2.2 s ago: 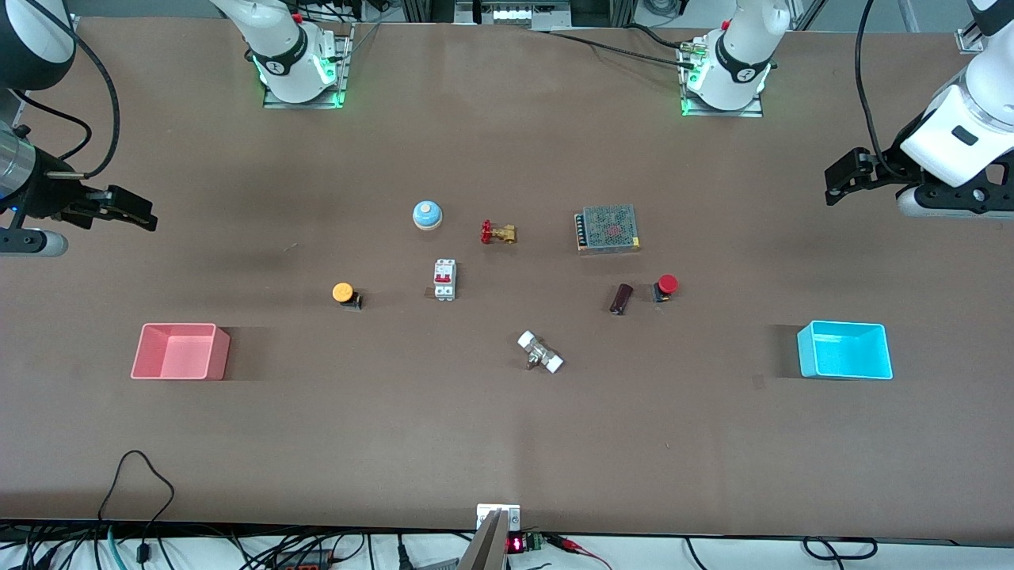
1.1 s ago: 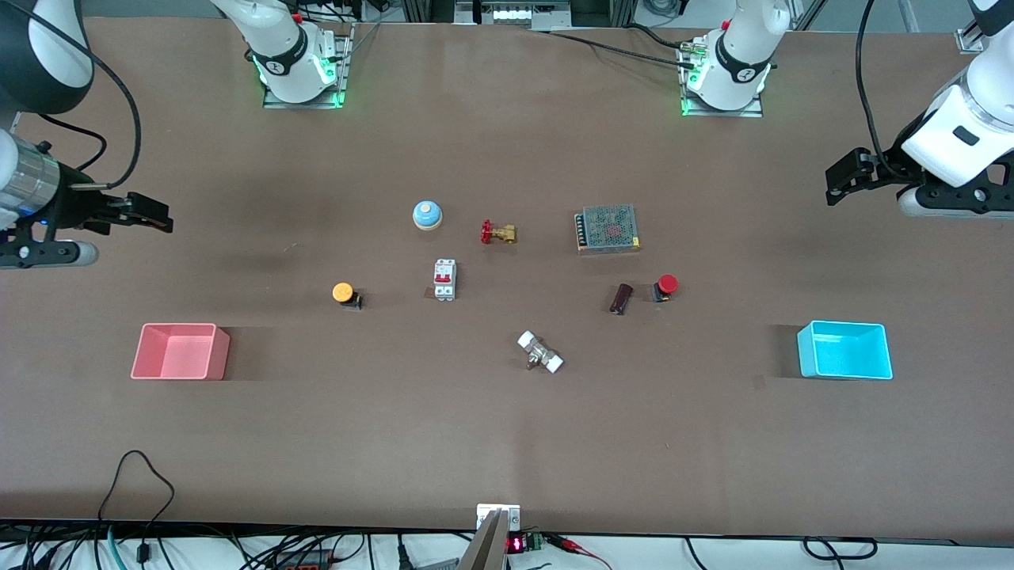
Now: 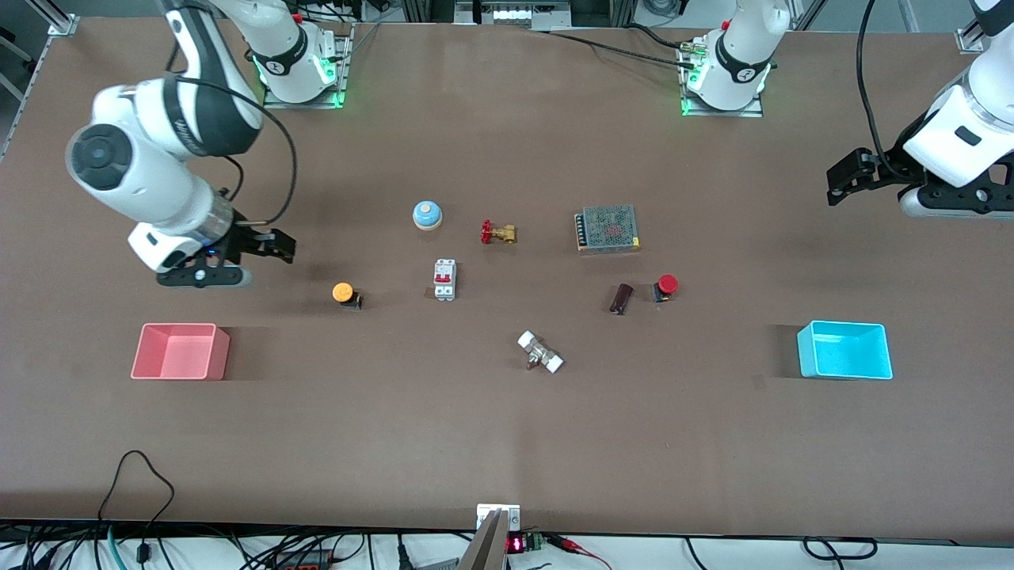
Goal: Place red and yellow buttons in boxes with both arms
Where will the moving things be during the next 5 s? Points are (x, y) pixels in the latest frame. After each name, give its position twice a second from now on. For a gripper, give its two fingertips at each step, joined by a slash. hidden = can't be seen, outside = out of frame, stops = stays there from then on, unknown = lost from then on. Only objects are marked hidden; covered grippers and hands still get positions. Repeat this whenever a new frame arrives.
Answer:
yellow push button: (347, 295) (347, 295) (347, 295) (347, 295) (347, 295) (347, 295) (343, 296) (307, 303) (216, 315) (168, 337) (170, 350)
robot's left gripper: (831, 200)/(896, 202) (831, 199)/(896, 201) (831, 198)/(896, 200) (803, 205)/(864, 208) (722, 255)/(774, 256) (667, 289)/(712, 287) (649, 293)/(689, 290) (642, 291)/(680, 290) (651, 293)/(666, 293) (672, 295)/(689, 293) (757, 307)/(776, 308)
robot's right gripper: (240, 260)/(288, 259) (287, 281)/(331, 283) (306, 286)/(348, 291) (313, 291)/(356, 293) (319, 292)/(360, 297) (325, 293)/(361, 296) (337, 295)/(353, 296) (299, 301)/(316, 301) (184, 313)/(204, 311) (159, 340)/(179, 338) (162, 350)/(180, 349)

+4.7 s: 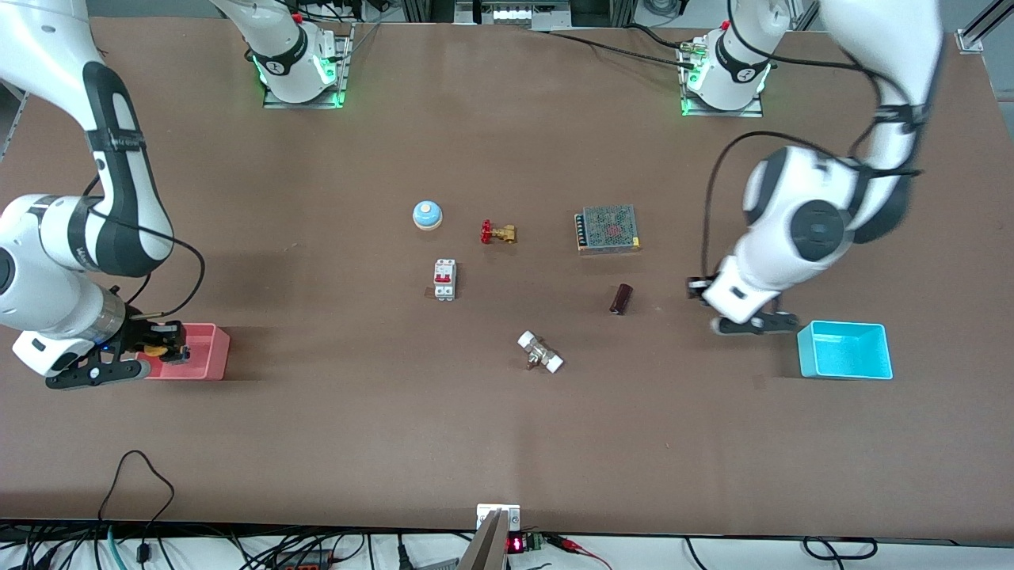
robot's left gripper: (699, 296)/(716, 295) (798, 319)/(816, 320) (851, 346)/(869, 349) (842, 354)/(859, 356) (840, 352)/(856, 353) (835, 352)/(851, 352) (829, 351)/(854, 352) (829, 351)/(870, 353) (840, 316)/(888, 322) (802, 265)/(856, 271) (819, 221)/(883, 229)
robot's right gripper: (157, 350)/(177, 347) (171, 349)/(188, 347) (184, 347)/(200, 345) (177, 345)/(194, 344) (169, 350)/(185, 349) (171, 351)/(187, 350) (168, 352)/(193, 350) (158, 355)/(196, 352) (127, 337)/(175, 333) (127, 256)/(181, 250) (145, 223)/(200, 224)

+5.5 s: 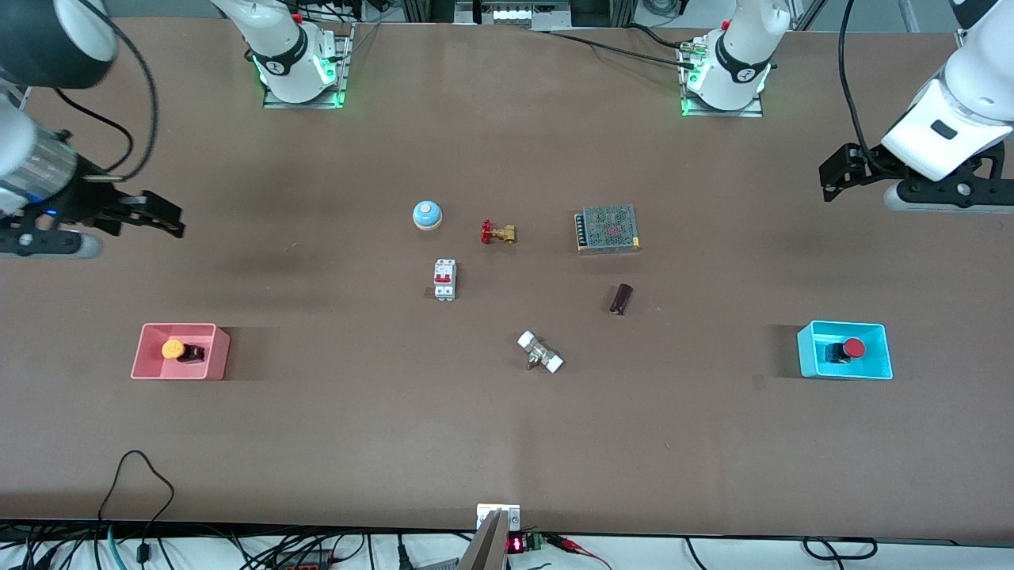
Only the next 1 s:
robot's right gripper: (118, 229)/(176, 231) (88, 212)/(148, 216) (95, 215)/(154, 219)

